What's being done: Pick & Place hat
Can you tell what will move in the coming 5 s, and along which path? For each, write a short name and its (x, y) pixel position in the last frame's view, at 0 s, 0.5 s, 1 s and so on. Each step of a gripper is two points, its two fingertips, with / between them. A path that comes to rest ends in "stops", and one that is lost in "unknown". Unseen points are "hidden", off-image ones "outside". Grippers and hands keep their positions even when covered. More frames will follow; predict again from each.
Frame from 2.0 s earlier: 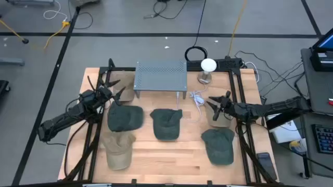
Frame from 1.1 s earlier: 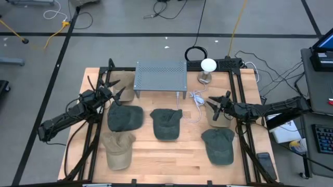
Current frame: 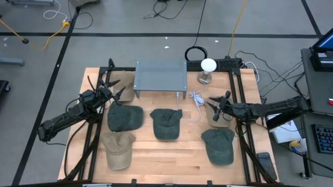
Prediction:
robot's right gripper: (207, 102)/(209, 98) (212, 101)/(214, 97) (211, 125)/(212, 121) (218, 127)/(219, 123) (214, 129)/(213, 125) (219, 131)/(217, 125) (217, 133)/(215, 128) (218, 134)/(216, 129) (219, 134)/(217, 129) (219, 133)/(218, 130) (215, 132)/(214, 131)

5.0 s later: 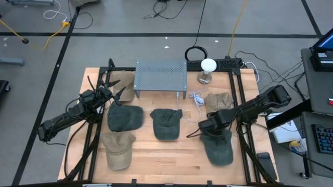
dark green cap: (217, 146) (214, 137) (211, 128) (205, 116) (191, 94) (182, 77) (178, 72) (176, 72) (174, 72) stops
robot's right gripper: (215, 132)/(214, 131) (215, 133)/(214, 132) (220, 130)/(220, 129) (216, 115)/(215, 114) (201, 88)/(200, 87) (189, 58)/(189, 57) (174, 57)/(173, 56) (166, 59)/(165, 58) (163, 63)/(162, 62) (164, 61)/(161, 56) (172, 49)/(173, 43)

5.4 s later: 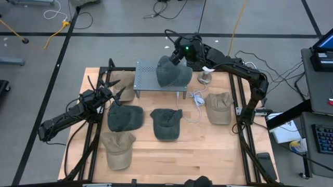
robot's right gripper: (175, 47)/(180, 42) (175, 52)/(181, 49) (185, 70)/(191, 67) (197, 88)/(201, 85) (209, 110)/(213, 106) (214, 126)/(217, 121) (223, 132)/(223, 126) (224, 125)/(225, 120) (223, 120)/(224, 115) (221, 116)/(221, 116) (222, 113)/(222, 113)

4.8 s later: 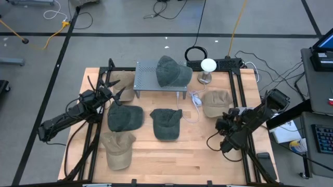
tan cap: (216, 104) (210, 111) (203, 123) (189, 126) (173, 125) (156, 110) (151, 107) (156, 113) (162, 115) (166, 117) (166, 117)
robot's left gripper: (121, 81)/(126, 87) (121, 81)/(126, 87) (121, 81)/(126, 87) (121, 81)/(126, 87) (121, 81)/(126, 87) (125, 86)/(127, 92) (125, 88)/(123, 92) (126, 88)/(123, 91) (139, 91)/(137, 91) (141, 98)/(141, 99) (149, 108)/(149, 109)
robot's right gripper: (223, 113)/(223, 113) (219, 116)/(219, 116) (215, 124)/(215, 124) (208, 137)/(208, 137) (189, 128)/(189, 128) (175, 111)/(175, 111) (174, 111)/(175, 111) (180, 117)/(180, 117) (183, 124)/(183, 124) (186, 121)/(186, 121) (186, 122)/(186, 122)

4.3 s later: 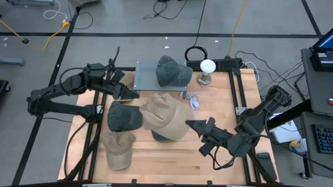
tan cap: (166, 116) (166, 117) (166, 118) (165, 116) (156, 107) (133, 82) (135, 74) (132, 71) (129, 72) (126, 71) (124, 71)
robot's left gripper: (139, 96)/(139, 97) (146, 105)/(147, 106) (149, 110)/(149, 110) (148, 108)/(148, 108) (144, 96)/(144, 96) (144, 77)/(144, 77) (139, 60)/(139, 61) (129, 65)/(128, 66) (122, 70)/(121, 71) (119, 69)/(119, 70) (113, 64)/(112, 65)
robot's right gripper: (186, 121)/(186, 121) (186, 122)/(186, 122) (186, 122)/(186, 122) (186, 122)/(186, 122) (190, 117)/(191, 113) (183, 109)/(186, 104) (168, 97)/(171, 94) (155, 95)/(156, 95) (148, 93)/(149, 93) (143, 92)/(143, 91) (142, 92)/(142, 90)

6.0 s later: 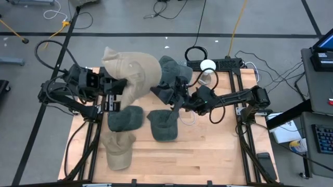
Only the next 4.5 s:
tan cap: (132, 76) (144, 84) (159, 106) (185, 135) (178, 140) (172, 144) (171, 144) (171, 145) (172, 143) (174, 108)
robot's left gripper: (126, 78)/(126, 80) (133, 85)/(133, 89) (141, 108)/(133, 116) (143, 111)/(136, 117) (159, 120)/(152, 122) (171, 114)/(165, 118) (168, 120)/(161, 125) (164, 124)/(162, 126) (163, 123)/(163, 123) (153, 95)/(152, 95)
robot's right gripper: (151, 87)/(149, 85) (157, 95)/(157, 95) (180, 111)/(180, 111) (205, 131)/(205, 131) (191, 138)/(191, 138) (190, 139)/(190, 139) (188, 138)/(188, 138) (188, 137)/(188, 137) (183, 132)/(181, 131) (185, 101)/(183, 97)

